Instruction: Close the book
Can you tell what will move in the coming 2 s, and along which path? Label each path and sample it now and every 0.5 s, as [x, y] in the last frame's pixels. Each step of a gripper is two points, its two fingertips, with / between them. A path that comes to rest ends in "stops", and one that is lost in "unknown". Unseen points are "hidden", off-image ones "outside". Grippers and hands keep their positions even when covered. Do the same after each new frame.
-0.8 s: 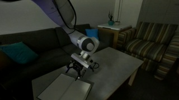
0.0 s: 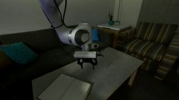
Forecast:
robot gripper: [82, 69]/[93, 70] [82, 70]/[94, 69] [81, 71]/[93, 71] [78, 75]/[90, 75] [74, 78]/[88, 79]

